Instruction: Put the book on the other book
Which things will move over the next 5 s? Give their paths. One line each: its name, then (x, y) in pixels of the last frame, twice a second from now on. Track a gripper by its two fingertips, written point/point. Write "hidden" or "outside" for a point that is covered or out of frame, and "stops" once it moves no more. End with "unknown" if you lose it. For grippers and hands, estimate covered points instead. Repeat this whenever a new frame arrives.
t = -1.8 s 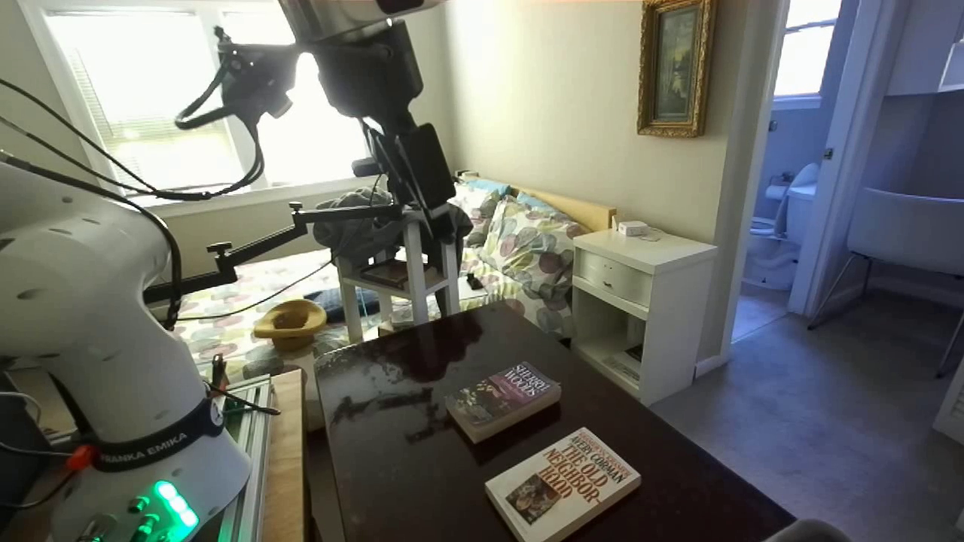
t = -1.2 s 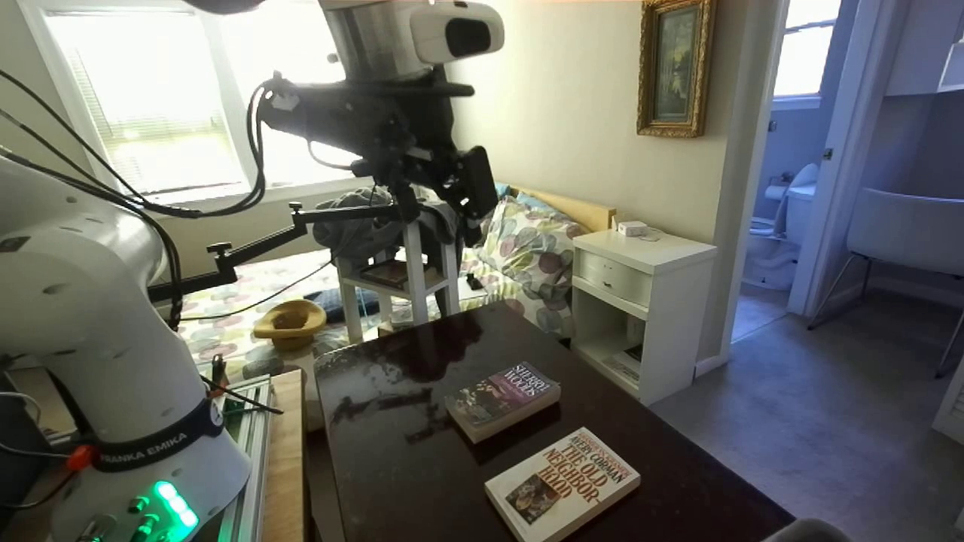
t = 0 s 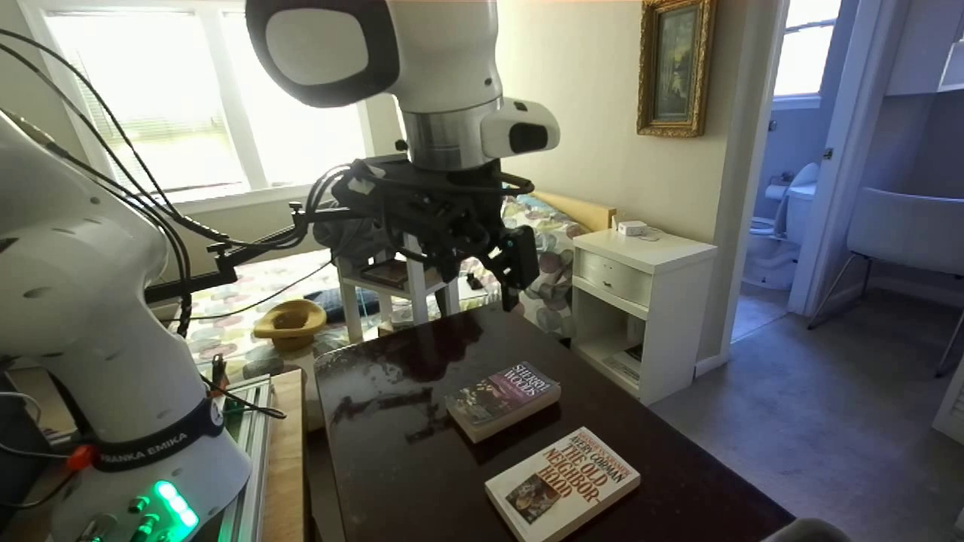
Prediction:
gripper: (511, 309)/(455, 283) (520, 332)/(473, 304) (532, 376)/(486, 345) (533, 392)/(488, 359) (538, 414)/(503, 378) (539, 458)/(509, 421) (556, 486)/(521, 449) (564, 496)/(529, 460) (563, 497)/(534, 469) (564, 491)/(554, 481) (577, 493)/(558, 475)

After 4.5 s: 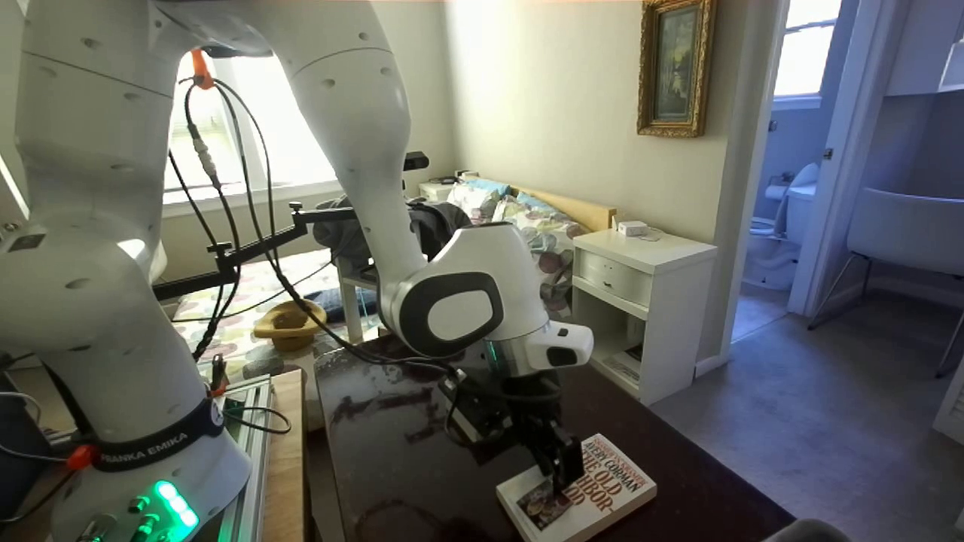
white paperback book: (575, 491) (576, 490) (576, 490) (577, 489) (577, 489) (577, 489) (578, 488) (580, 487) (579, 482) (579, 476) (577, 469)
gripper: (564, 491)/(552, 480) (575, 493)/(557, 476) (591, 507)/(557, 465) (576, 518)/(546, 466) (576, 513)/(544, 459) (583, 536)/(545, 475) outside/(536, 481) (570, 538)/(539, 485) (574, 534)/(545, 487) (577, 523)/(558, 493) (575, 509)/(567, 498)

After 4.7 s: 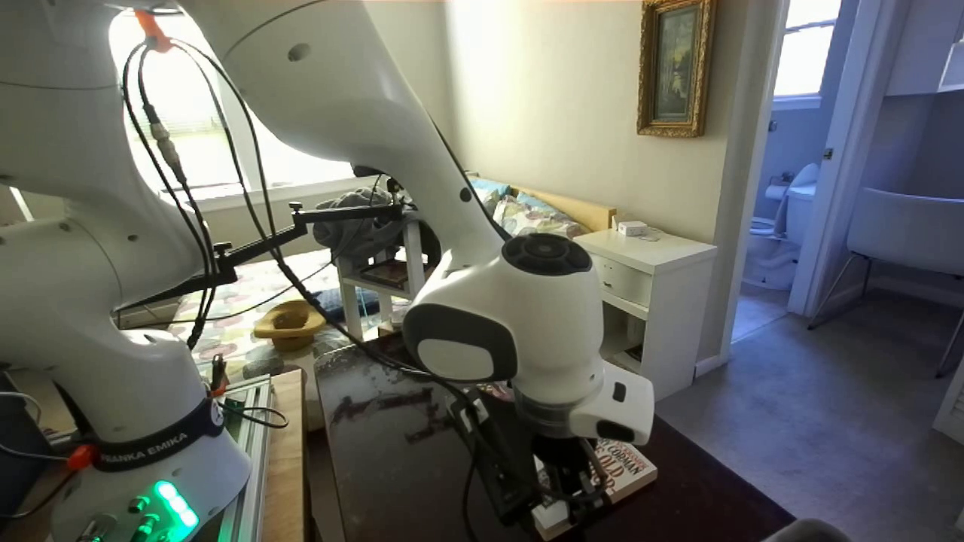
white paperback book: (578, 474) (576, 466) (574, 458) (585, 450) (595, 441) (592, 421) (580, 397) (572, 375) (549, 360) (525, 347) (495, 354)
gripper: (577, 522)/(559, 493) (575, 504)/(570, 495) (576, 491)/(574, 488) (582, 469)/(580, 467) (590, 425)/(588, 423) (590, 387)/(589, 386) (587, 359)/(585, 358) (583, 332)/(581, 330) (561, 318)/(559, 317) (532, 304)/(531, 303) (498, 319)/(497, 317)

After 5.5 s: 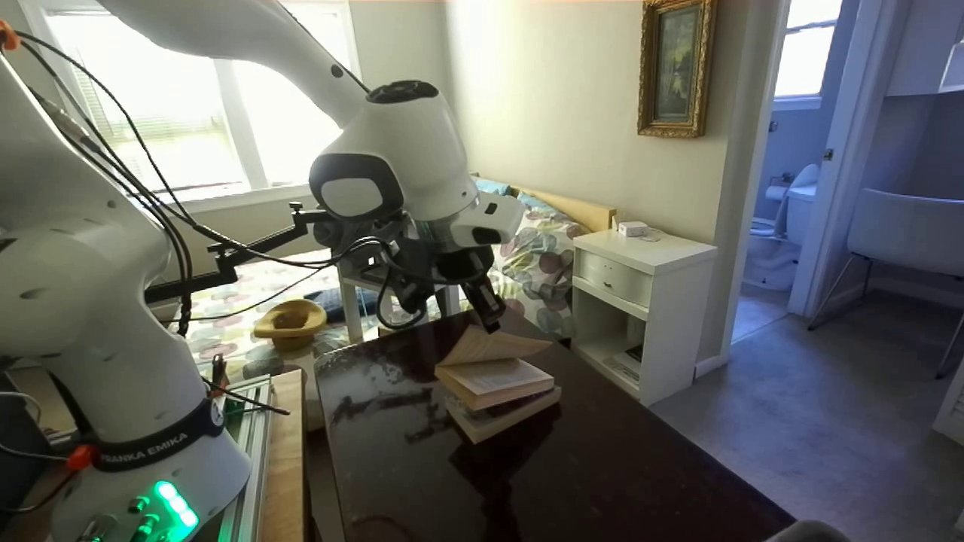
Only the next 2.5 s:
white paperback book: (493, 366) (496, 379) (501, 387) stops
gripper: (494, 329)/(493, 328) (493, 349)/(492, 348) (495, 369)/(494, 368) (503, 381)/(495, 368) (507, 384)/(487, 354) (474, 356)/(451, 324)

